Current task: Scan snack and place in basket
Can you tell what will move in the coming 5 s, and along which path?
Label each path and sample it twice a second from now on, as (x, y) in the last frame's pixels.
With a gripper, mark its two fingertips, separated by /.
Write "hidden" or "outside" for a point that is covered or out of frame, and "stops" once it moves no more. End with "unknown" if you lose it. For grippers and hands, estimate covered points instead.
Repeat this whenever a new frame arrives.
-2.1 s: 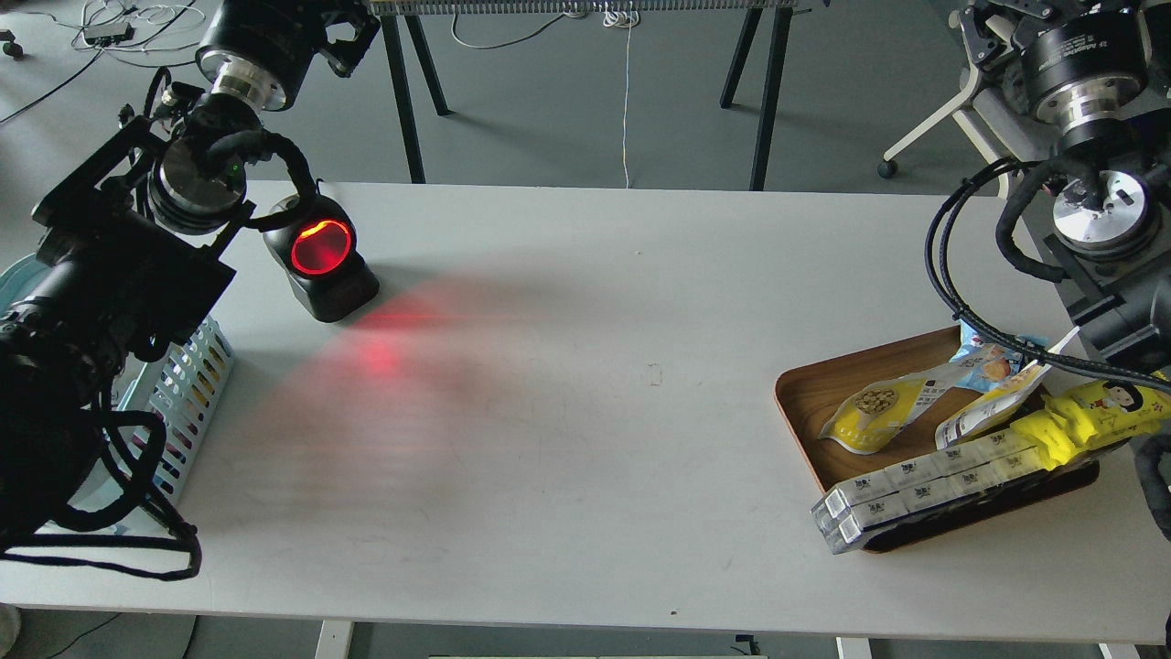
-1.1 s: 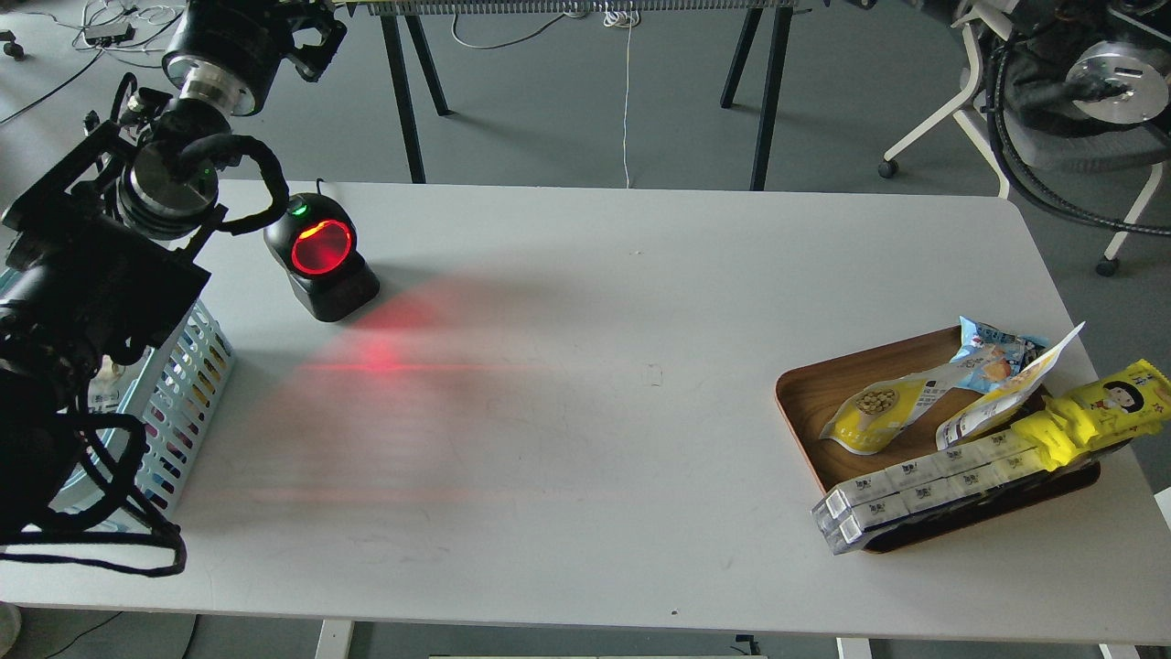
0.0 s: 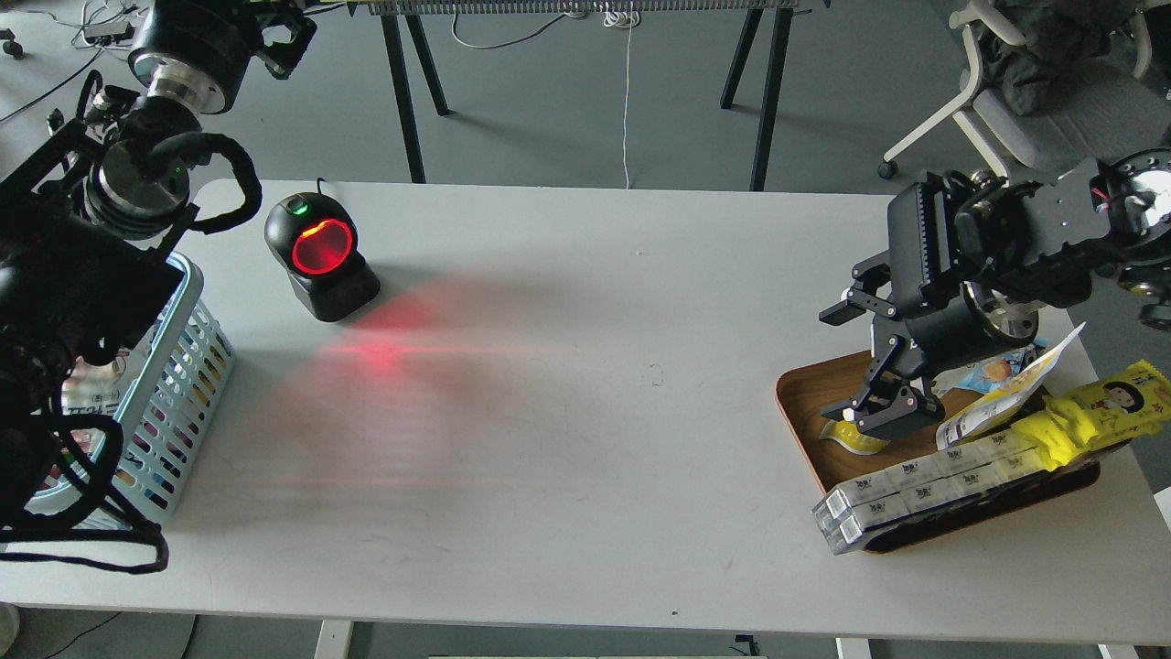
yellow and white snack pouch: (889, 408) (889, 408) (872, 396) (819, 358) (765, 321) (617, 343) (540, 368) (522, 389) (529, 388) (537, 384) (545, 381)
robot's left gripper: outside outside outside outside/(307, 6) outside/(307, 3) outside outside outside outside outside outside
robot's right gripper: (824, 408)/(826, 322) (885, 422)/(887, 358) (896, 387)/(896, 378) (889, 357)/(890, 356) (798, 282)/(798, 282) (621, 298)/(621, 298) (539, 338)/(539, 338) (528, 351)/(528, 349) (533, 349)/(533, 344) (534, 331)/(535, 293) (565, 135)/(603, 70)

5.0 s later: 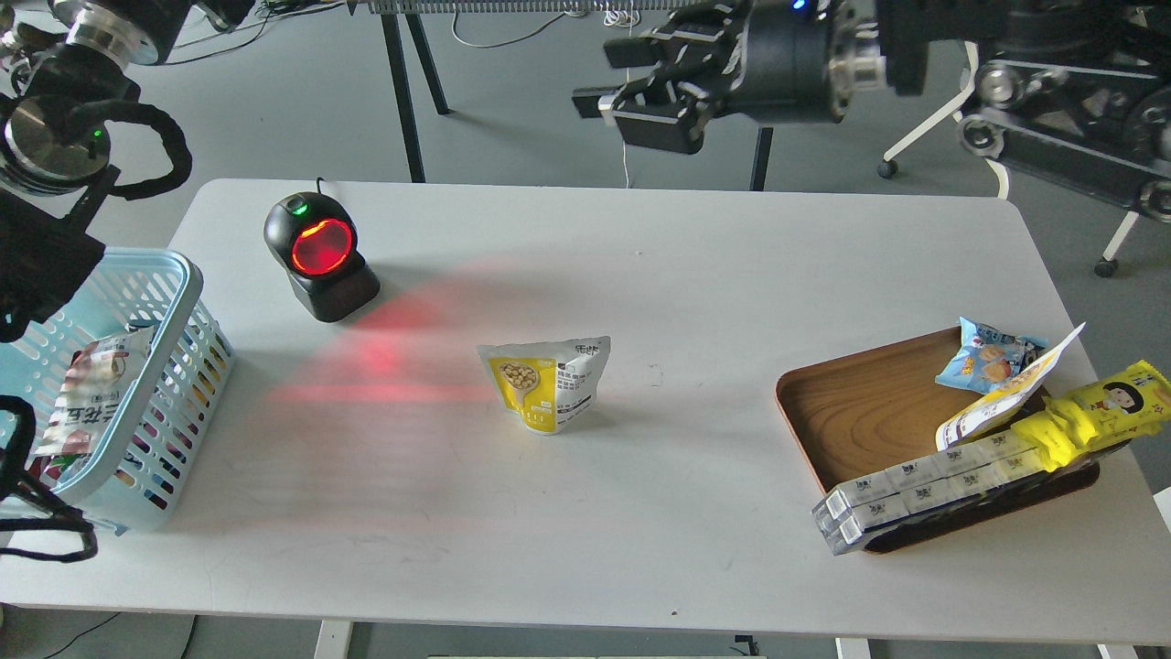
yellow and white snack pouch: (545, 381) (545, 381) (545, 381) (545, 381) (546, 381) (547, 381) (507, 344) (428, 290) (389, 272) (392, 281) (401, 295)
robot's left gripper: outside outside (615, 108)/(561, 91) (591, 354)/(572, 276) (559, 357)/(544, 310) (539, 354)/(538, 352) (506, 304)/(506, 304) (392, 238)/(392, 238) (365, 230)/(365, 230) (370, 234)/(370, 234) (385, 262)/(385, 262)
robot's right gripper: (570, 123)/(610, 58) outside outside outside/(996, 31) outside/(978, 49) outside/(973, 47) outside/(976, 42) stops

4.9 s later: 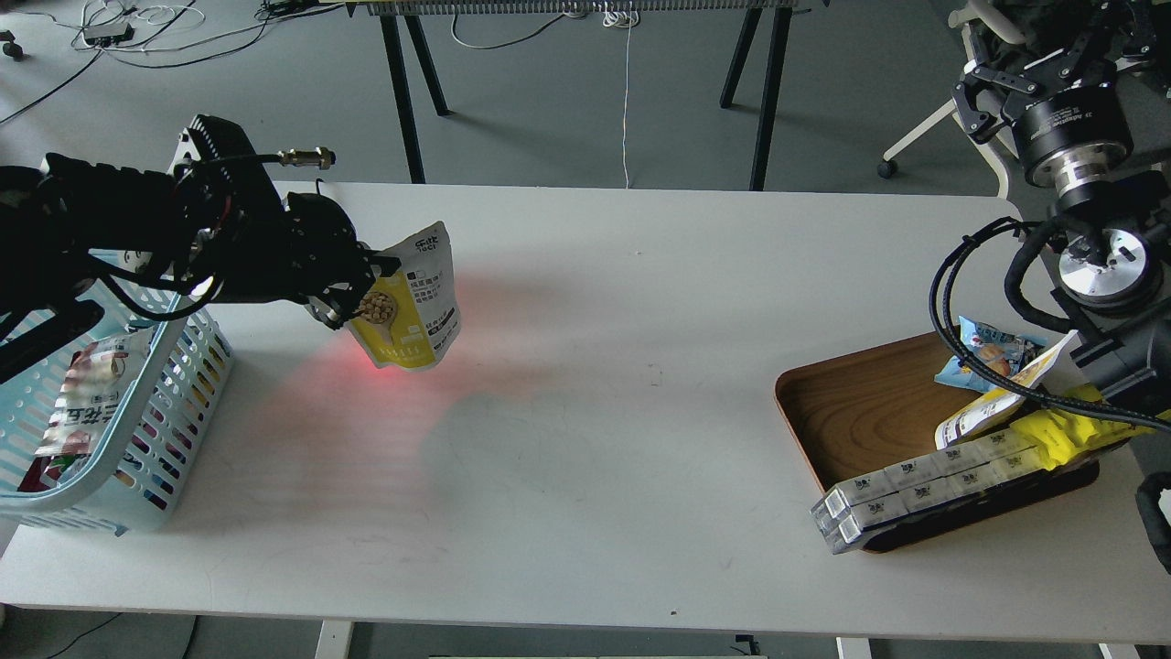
yellow and white snack pouch: (403, 300) (390, 249) (410, 294) (417, 299) (413, 302) (420, 312) (410, 276) (396, 268) (397, 287) (422, 294) (430, 256)
robot's left gripper: (384, 262)/(384, 262) (367, 209)/(367, 209) (392, 259)/(392, 259) (395, 255)/(395, 255) (398, 268)/(398, 268) (402, 281)/(402, 281) (386, 242)/(386, 242) (365, 214)/(365, 214) (374, 248)/(374, 248) (404, 264)/(403, 264) (406, 221)/(406, 221)
robot's right gripper: outside/(978, 36) outside/(983, 34) outside/(987, 31) outside/(986, 30) outside/(985, 25) outside/(987, 24) outside/(987, 23) outside/(982, 16) stops

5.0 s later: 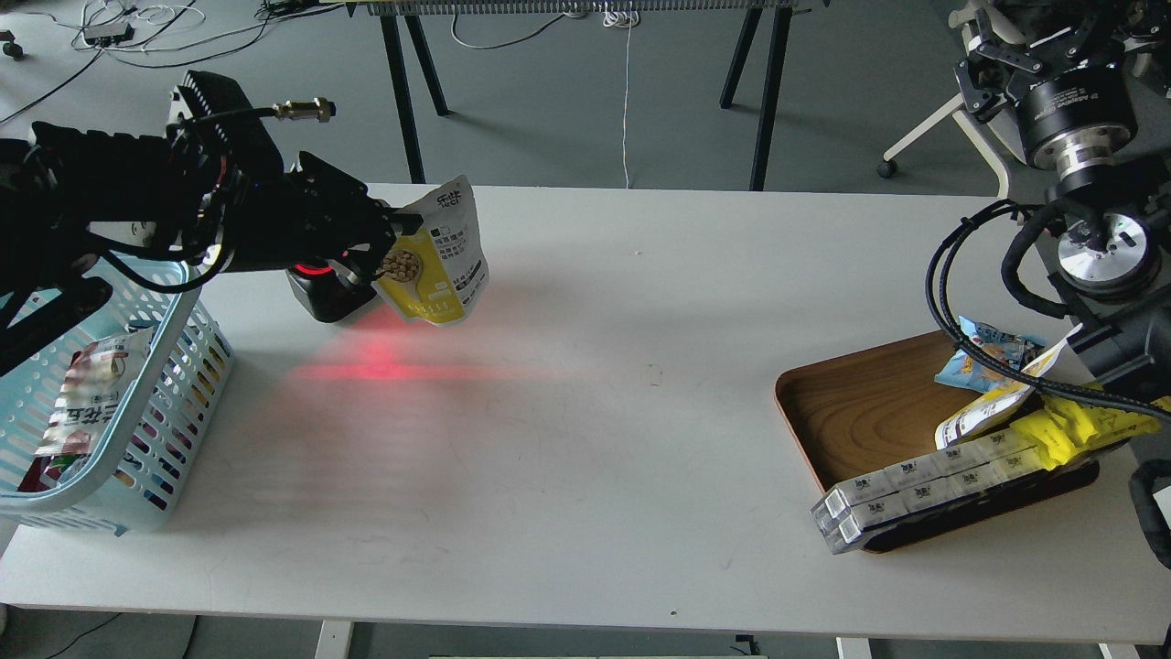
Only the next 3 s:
yellow and white snack pouch: (430, 254) (363, 253) (186, 311) (64, 364) (73, 388) stops
robot's left gripper: (406, 220)/(406, 220) (324, 209)/(324, 209) (28, 216)/(28, 215) outside outside outside outside
robot's right gripper: outside/(983, 12) outside/(983, 12) outside/(989, 14) outside/(989, 14) outside/(994, 11) outside outside

